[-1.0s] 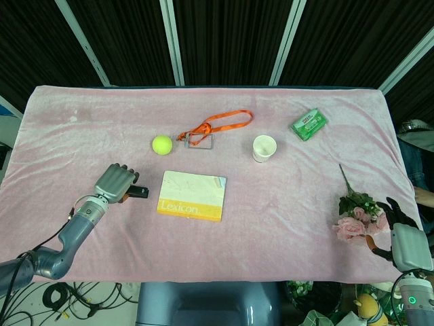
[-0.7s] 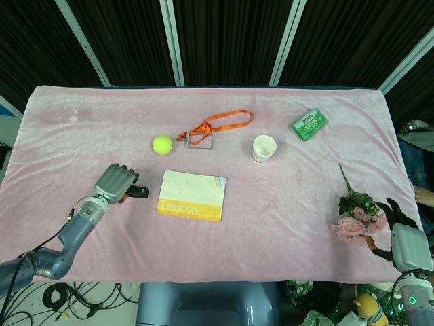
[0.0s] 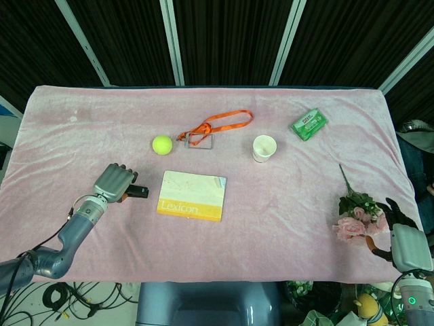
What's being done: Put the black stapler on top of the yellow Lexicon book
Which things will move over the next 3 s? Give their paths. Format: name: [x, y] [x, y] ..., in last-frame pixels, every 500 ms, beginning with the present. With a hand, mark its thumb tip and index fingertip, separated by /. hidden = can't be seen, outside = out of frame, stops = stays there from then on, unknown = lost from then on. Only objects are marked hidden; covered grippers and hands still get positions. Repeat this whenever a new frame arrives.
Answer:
black stapler: [134, 191] [133, 190] [132, 183] [165, 182] [188, 186] [195, 190] [195, 190]
left robot hand: [128, 194]/[136, 174] [128, 194]/[137, 177] [127, 187]/[135, 170] [159, 186]/[169, 169] [182, 190]/[194, 173] [188, 194]/[201, 173] [184, 196]/[199, 164]

